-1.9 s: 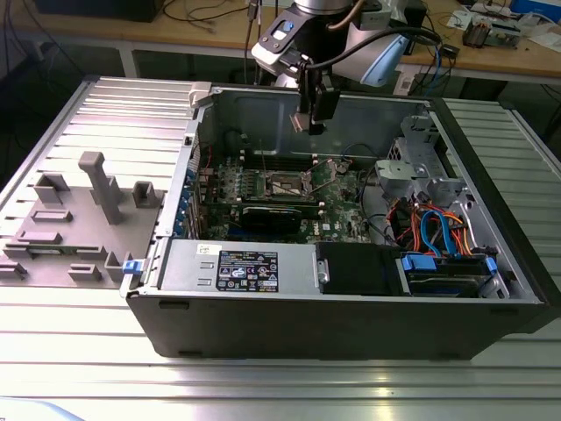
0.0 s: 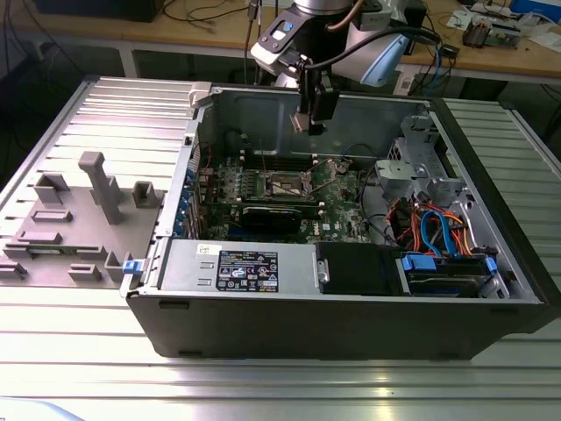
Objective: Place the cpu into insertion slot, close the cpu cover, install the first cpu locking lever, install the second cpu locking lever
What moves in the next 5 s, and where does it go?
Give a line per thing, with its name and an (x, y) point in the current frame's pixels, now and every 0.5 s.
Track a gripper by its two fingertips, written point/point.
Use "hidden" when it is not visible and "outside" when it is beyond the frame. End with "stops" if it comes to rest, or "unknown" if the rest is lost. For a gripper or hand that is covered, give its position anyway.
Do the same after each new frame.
gripper: (314, 132)/(307, 115) (313, 133)/(307, 116) (313, 133)/(307, 116) (313, 134)/(307, 117) (313, 135)/(307, 118) (313, 135)/(306, 118) (313, 135)/(306, 118) (313, 137)/(306, 120) (312, 140)/(306, 122) (310, 143)/(307, 126) (309, 146)/(307, 129)

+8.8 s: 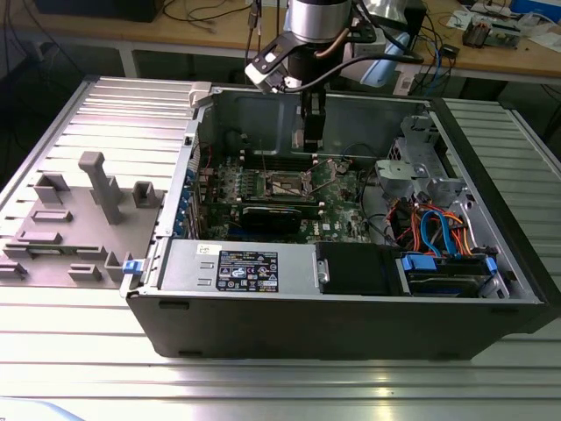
square silver CPU: (307, 139) (307, 140) (307, 141) (308, 142) (308, 143) (308, 143) (308, 143) (306, 145) (305, 148) (303, 151) (302, 153)
gripper: (310, 150)/(309, 133) (310, 150)/(309, 133) (309, 151)/(309, 134) (310, 152)/(309, 135) (310, 153)/(309, 136) (310, 154)/(309, 137) (310, 154)/(309, 137) (311, 154)/(310, 137) (310, 157)/(308, 140) (307, 160)/(305, 143) (304, 165)/(302, 148)

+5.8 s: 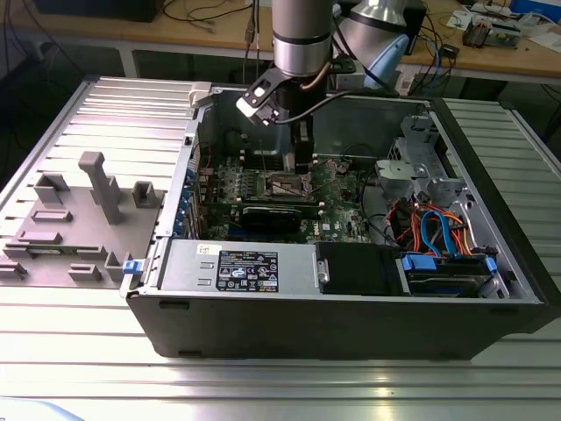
square silver CPU: (297, 162) (296, 165) (294, 168) (291, 172) (289, 176) (288, 178) stops
gripper: (300, 173)/(298, 156) (298, 176)/(296, 159) (296, 179)/(294, 163) (292, 184)/(290, 167) (289, 187)/(288, 171) (288, 189)/(287, 173) stops

